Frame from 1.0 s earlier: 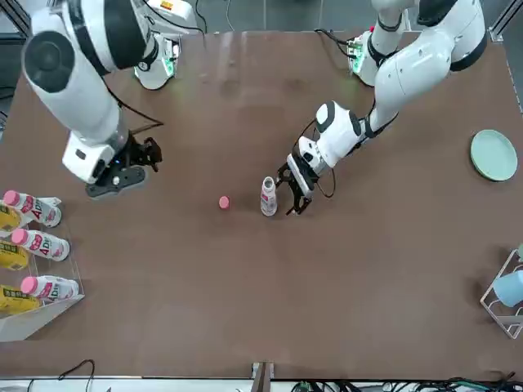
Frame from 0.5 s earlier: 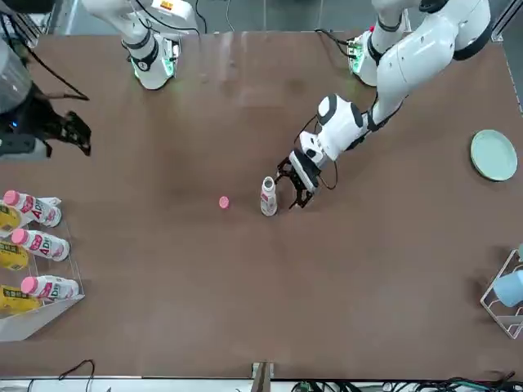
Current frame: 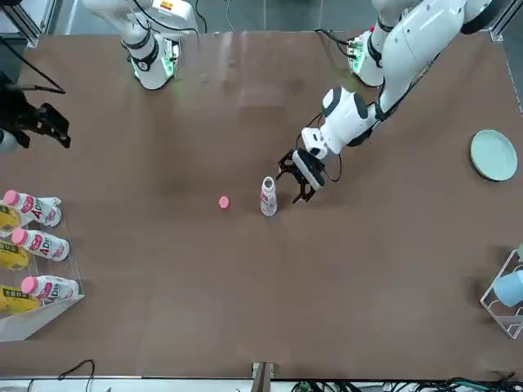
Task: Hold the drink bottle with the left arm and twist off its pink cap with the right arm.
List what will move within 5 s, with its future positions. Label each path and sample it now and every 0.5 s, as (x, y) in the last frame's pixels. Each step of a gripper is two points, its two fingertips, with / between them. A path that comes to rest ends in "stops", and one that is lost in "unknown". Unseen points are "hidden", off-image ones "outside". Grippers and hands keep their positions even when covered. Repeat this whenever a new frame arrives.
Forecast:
left gripper: (67, 147)/(26, 147) (56, 146)/(15, 147) (50, 147)/(10, 147) (51, 147)/(12, 147) (53, 147)/(14, 147) (51, 142)/(12, 141) (48, 136)/(9, 135) (47, 134)/(8, 133) stops
right gripper: (276, 180)/(293, 203) (287, 182)/(307, 203) (298, 183)/(321, 201) (325, 189)/(350, 202) (377, 207)/(405, 212) (405, 204)/(435, 203) (434, 201)/(465, 194) (452, 200)/(485, 190) (460, 200)/(493, 188) (456, 194)/(489, 184) (462, 182)/(498, 179)

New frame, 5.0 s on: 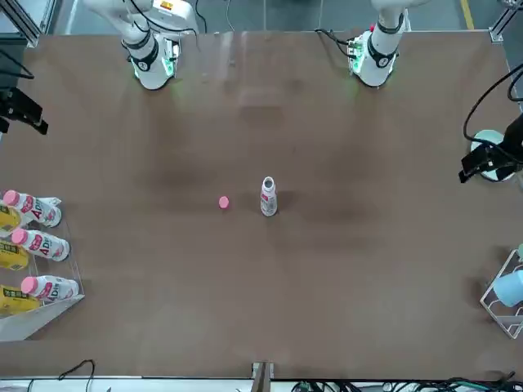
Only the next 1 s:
right gripper: (462, 182)/(498, 179) (455, 176)/(491, 171) (458, 176)/(494, 170)

